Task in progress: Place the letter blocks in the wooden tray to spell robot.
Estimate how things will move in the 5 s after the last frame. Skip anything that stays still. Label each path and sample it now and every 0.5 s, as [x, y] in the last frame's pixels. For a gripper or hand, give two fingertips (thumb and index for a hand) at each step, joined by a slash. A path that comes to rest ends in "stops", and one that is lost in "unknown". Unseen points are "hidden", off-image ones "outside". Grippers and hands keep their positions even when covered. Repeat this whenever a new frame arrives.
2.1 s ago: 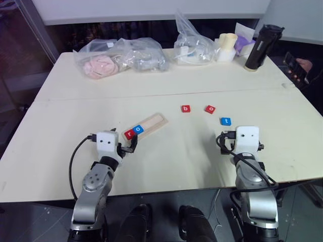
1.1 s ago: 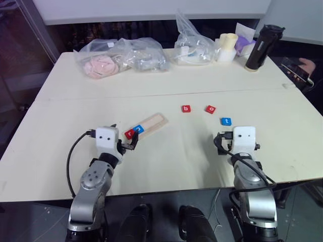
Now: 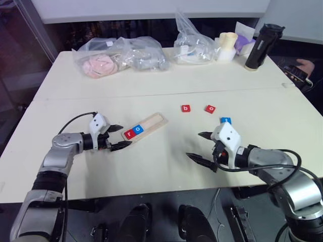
wooden tray: [145, 128] [146, 128] [146, 128] [150, 130] [155, 134] [181, 157] [181, 157] [182, 157] [180, 156] stops
red letter r block: [130, 134] [130, 134] [132, 134] [136, 135] [142, 136] [165, 154] [166, 155] [168, 156] [164, 155] stops
blue letter o block: [138, 130] [139, 130] [140, 130] [146, 130] [154, 132] [180, 154] [181, 155] [182, 155] [178, 154] stops
left gripper: [124, 127]/[133, 142] [127, 128]/[137, 143] [130, 128]/[139, 144] [133, 129]/[141, 145] [137, 132]/[143, 147] [162, 147]/[162, 166] [163, 147]/[164, 167] [164, 147]/[166, 168] [142, 147]/[145, 170] [133, 133]/[140, 154] [134, 130]/[142, 151]
right gripper: [197, 134]/[185, 153] [197, 134]/[185, 153] [197, 135]/[184, 153] [198, 134]/[185, 153] [199, 134]/[186, 153] [208, 128]/[194, 146] [207, 129]/[193, 147] [207, 130]/[193, 149] [204, 120]/[189, 136] [195, 102]/[177, 111] [192, 104]/[173, 110]
human hand: [297, 60]/[286, 73] [297, 61]/[286, 73] [299, 62]/[287, 74] [299, 62]/[287, 75] [299, 62]/[288, 75] [297, 62]/[286, 74] [298, 62]/[287, 75] [299, 63]/[288, 76] [291, 60]/[285, 75] [289, 59]/[284, 75] [288, 58]/[283, 74]

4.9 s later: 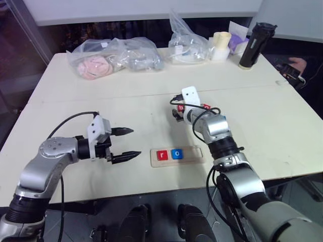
red letter b block: [182, 108] [180, 107] [197, 109] [224, 148] [223, 150] [224, 150] [225, 151] [225, 150] [203, 149] [194, 153] [191, 153]
left gripper: [134, 131]/[142, 152] [133, 129]/[141, 150] [137, 131]/[145, 152] [144, 133]/[151, 156] [144, 132]/[151, 155] stops
right gripper: [193, 104]/[173, 110] [189, 105]/[174, 108] [203, 108]/[191, 112] [230, 142]/[219, 149] [232, 136]/[217, 153] [227, 135]/[228, 157] [225, 142]/[227, 162] [222, 144]/[223, 156] [200, 143]/[200, 155] [191, 147]/[192, 159] [188, 147]/[189, 158]
human hand: [289, 58]/[283, 74] [286, 58]/[281, 74] [287, 64]/[280, 71] [285, 60]/[281, 75] [287, 63]/[279, 71] [285, 62]/[282, 75] [287, 63]/[284, 76] [291, 66]/[287, 78] [293, 66]/[288, 78] [291, 60]/[289, 77] [289, 61]/[287, 75]

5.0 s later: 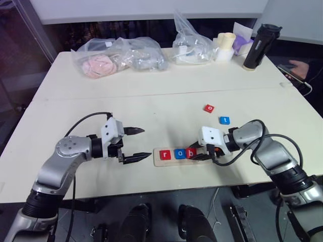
wooden tray: [181, 156] [181, 156] [181, 156] [181, 156] [181, 156] [181, 156] [181, 156] [180, 156] [178, 155] [175, 155] [173, 155]
red letter r block: [165, 155] [165, 155] [165, 155] [165, 155] [165, 155] [165, 155] [163, 154] [161, 154] [159, 154] [157, 154] [155, 155]
blue letter o block: [180, 154] [180, 154] [180, 154] [179, 154] [179, 154] [176, 154] [173, 154] [171, 154] [169, 153] [167, 153] [165, 153]
red letter b block: [191, 153] [191, 153] [191, 152] [190, 152] [190, 152] [186, 153] [183, 153] [181, 153] [180, 152] [177, 152] [175, 152]
red letter o block: [209, 108] [209, 108] [208, 108] [208, 108] [208, 108] [208, 108] [208, 108] [207, 108] [205, 107] [201, 106] hidden
right gripper: [188, 147]/[189, 158] [188, 143]/[189, 159] [188, 138]/[188, 160] [193, 135]/[192, 156] [198, 132]/[196, 152] [193, 134]/[191, 155] [192, 128]/[190, 150] [214, 103]/[197, 115] [219, 104]/[199, 102] [211, 108]/[194, 106] [206, 108]/[194, 105]
human hand: [289, 61]/[287, 75] [291, 64]/[288, 76] [292, 68]/[288, 77] [291, 68]/[288, 77] [290, 69]/[288, 78] [293, 69]/[288, 78] [294, 70]/[289, 79] [289, 68]/[286, 78] [285, 67]/[282, 76] [280, 65]/[277, 73] [276, 64]/[268, 64]

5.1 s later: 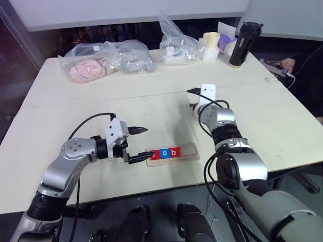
wooden tray: [173, 155] [177, 155] [177, 155] [178, 156] [179, 156] [180, 156] stops
red letter r block: [155, 155] [158, 154] [158, 154] [160, 155] [160, 156] stops
blue letter o block: [165, 153] [169, 153] [169, 153] [170, 154] [171, 155] stops
red letter b block: [175, 152] [178, 153] [178, 153] [179, 153] [180, 154] [181, 154] stops
red letter o block: hidden [218, 126] [223, 147] [223, 150] [224, 152] [214, 152] [204, 153] [196, 153] stops
right gripper: [205, 108]/[194, 105] [224, 123]/[212, 129] [228, 143]/[218, 149] [228, 141]/[222, 155] [226, 141]/[224, 163] [214, 143]/[213, 161] [203, 145]/[202, 160] [194, 147]/[194, 159] [194, 147]/[193, 159] [192, 144]/[192, 159] [192, 135]/[192, 158]
human hand: [275, 64]/[266, 62] [285, 65]/[281, 76] [284, 66]/[282, 76] [285, 66]/[283, 77] [285, 66]/[284, 77] [287, 65]/[285, 77] [289, 65]/[287, 77] stops

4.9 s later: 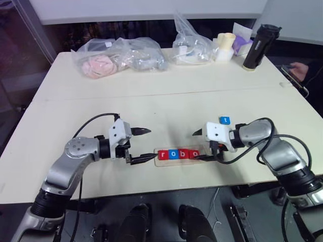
red letter o block: [194, 154] [194, 153] [193, 151] [194, 151] [193, 151] [193, 151] [193, 151] [189, 152] stops
right gripper: [192, 135]/[192, 158] [193, 135]/[193, 157] [194, 134]/[194, 156] [197, 130]/[196, 152] [197, 130]/[195, 151] [199, 129]/[198, 151] [201, 130]/[200, 151] [194, 133]/[194, 154] [217, 102]/[207, 122] [239, 110]/[218, 116] [236, 119]/[215, 123]
human hand: [290, 64]/[289, 77] [292, 68]/[289, 78] [293, 71]/[290, 79] [293, 74]/[291, 81] [296, 77]/[292, 83] [297, 77]/[292, 84] [297, 77]/[292, 83] [294, 79]/[292, 84] [291, 78]/[290, 83] [294, 78]/[292, 83] [294, 78]/[291, 83]

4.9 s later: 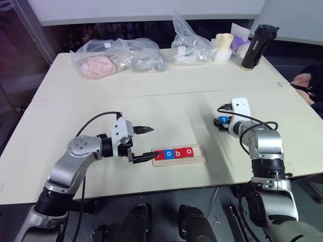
blue letter t block: [224, 120] [224, 134] [222, 148] [223, 149] [224, 150] [221, 149] [213, 149] [205, 148] [201, 151] stops
right gripper: [236, 116]/[214, 120] [233, 131]/[217, 135] [228, 145]/[216, 150] [226, 143]/[217, 155] [224, 141]/[219, 159] [219, 140]/[216, 159] [211, 141]/[209, 157] [202, 143]/[203, 154] [198, 144]/[199, 157] [195, 141]/[197, 163] [206, 117]/[201, 138]
human hand: [294, 78]/[291, 83] [294, 77]/[291, 83] [295, 79]/[291, 84] [296, 81]/[292, 85] [298, 83]/[294, 86] stops

